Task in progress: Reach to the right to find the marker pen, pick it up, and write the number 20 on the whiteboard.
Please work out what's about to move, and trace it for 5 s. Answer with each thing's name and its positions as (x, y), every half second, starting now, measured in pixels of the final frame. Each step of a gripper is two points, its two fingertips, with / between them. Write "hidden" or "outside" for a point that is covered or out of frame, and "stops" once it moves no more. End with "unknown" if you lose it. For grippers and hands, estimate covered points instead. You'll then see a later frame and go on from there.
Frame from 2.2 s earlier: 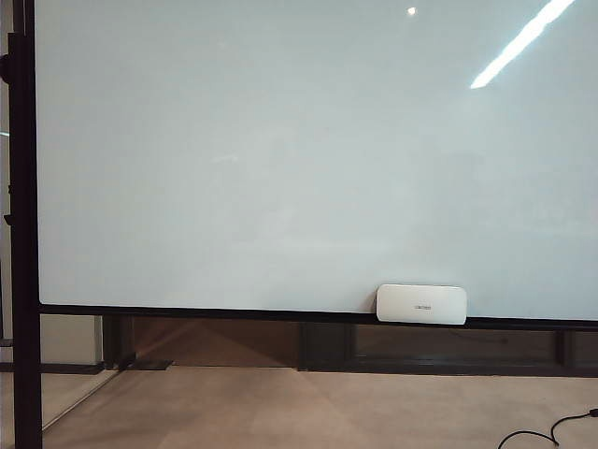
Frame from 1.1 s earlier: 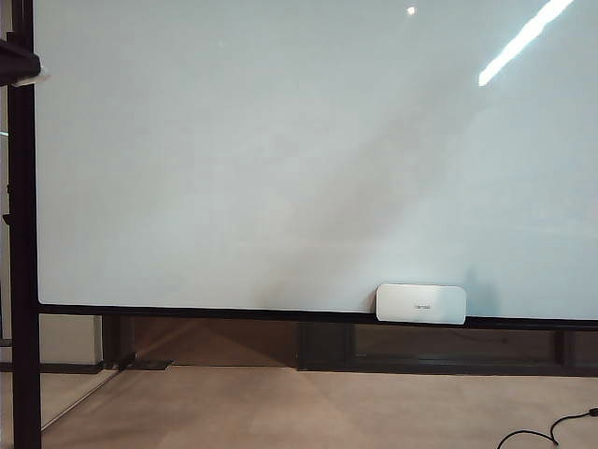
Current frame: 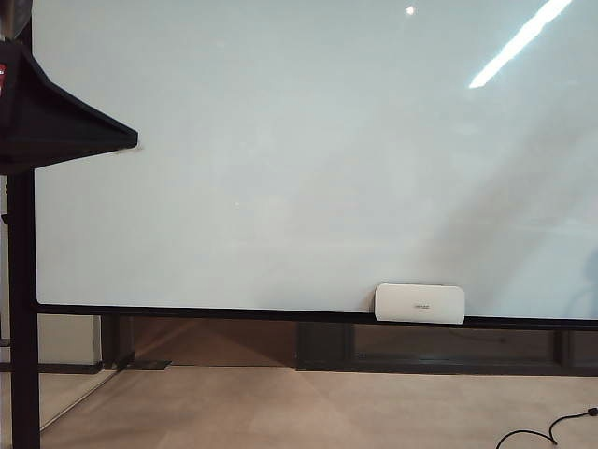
robot's left gripper: (157, 158)/(157, 158) (156, 150)/(156, 150) (155, 148)/(155, 148) (169, 197)/(169, 197) (208, 223)/(208, 223) (212, 214)/(212, 214) (211, 215)/(211, 215) (210, 217)/(210, 217) (223, 219)/(223, 219) (227, 218)/(227, 218) (236, 209)/(236, 209)

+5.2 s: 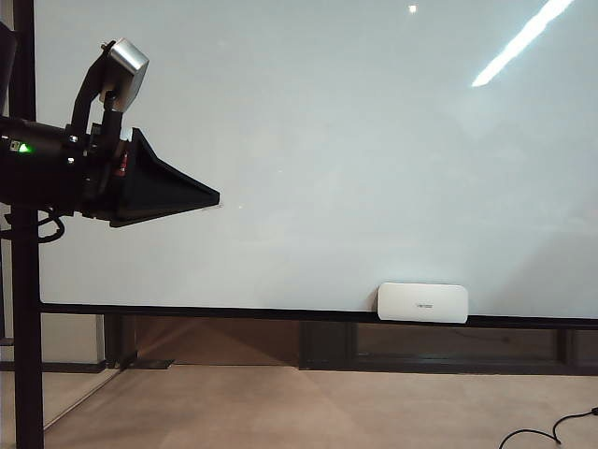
robot's left gripper: (235, 213)/(235, 213) (235, 212)/(235, 212) (236, 212)/(236, 212) (237, 177)/(237, 177) (220, 124)/(220, 124) (199, 71)/(199, 71) outside outside outside outside outside

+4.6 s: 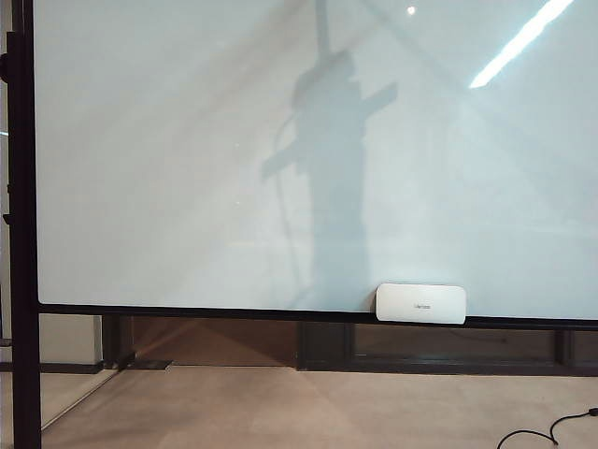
robot's right gripper: outside outside outside outside outside outside outside (358, 28)/(366, 27) (342, 27)/(349, 27) stops

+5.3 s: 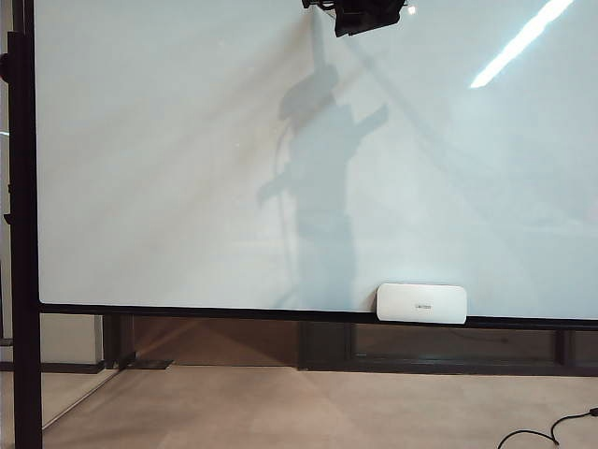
marker pen: (333, 15) (332, 41) hidden hidden hidden hidden hidden hidden hidden hidden (376, 34)
robot's right gripper: (340, 30)/(347, 30) (344, 62)/(350, 61) (362, 67)/(369, 66) (373, 63)/(380, 61) outside outside outside outside outside (389, 3)/(397, 2) (389, 55)/(396, 54)

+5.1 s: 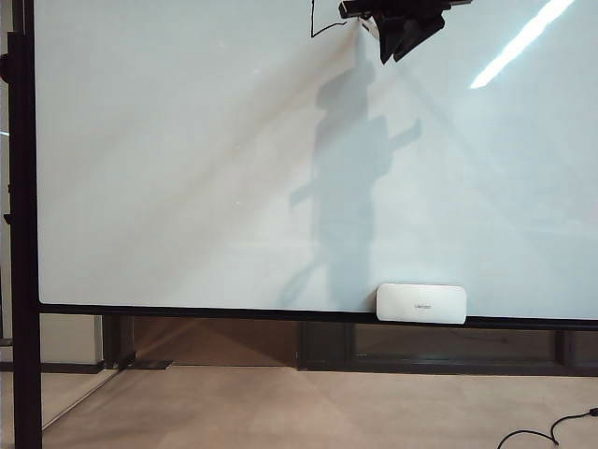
marker pen: (376, 34) (377, 37) (381, 38) (399, 39) (400, 12) hidden hidden hidden hidden hidden hidden
robot's right gripper: (389, 59)/(396, 58) (392, 63)/(399, 62) (395, 63)/(402, 62) (419, 68)/(426, 66) (410, 37)/(418, 36) outside outside outside outside outside (423, 13)/(430, 12)

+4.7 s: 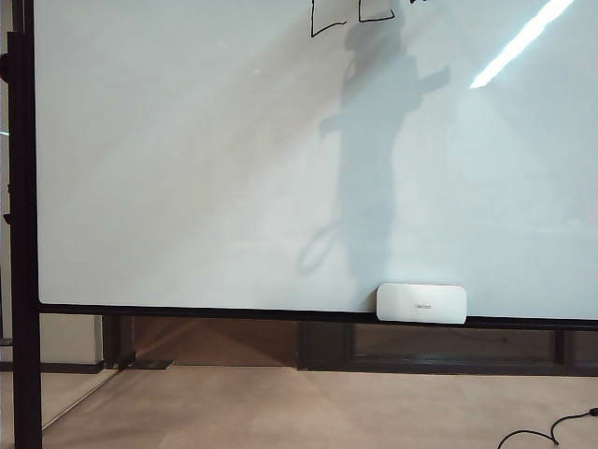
robot's right gripper: outside (423, 39)/(430, 37) (421, 58)/(428, 56) outside outside outside outside outside outside outside outside

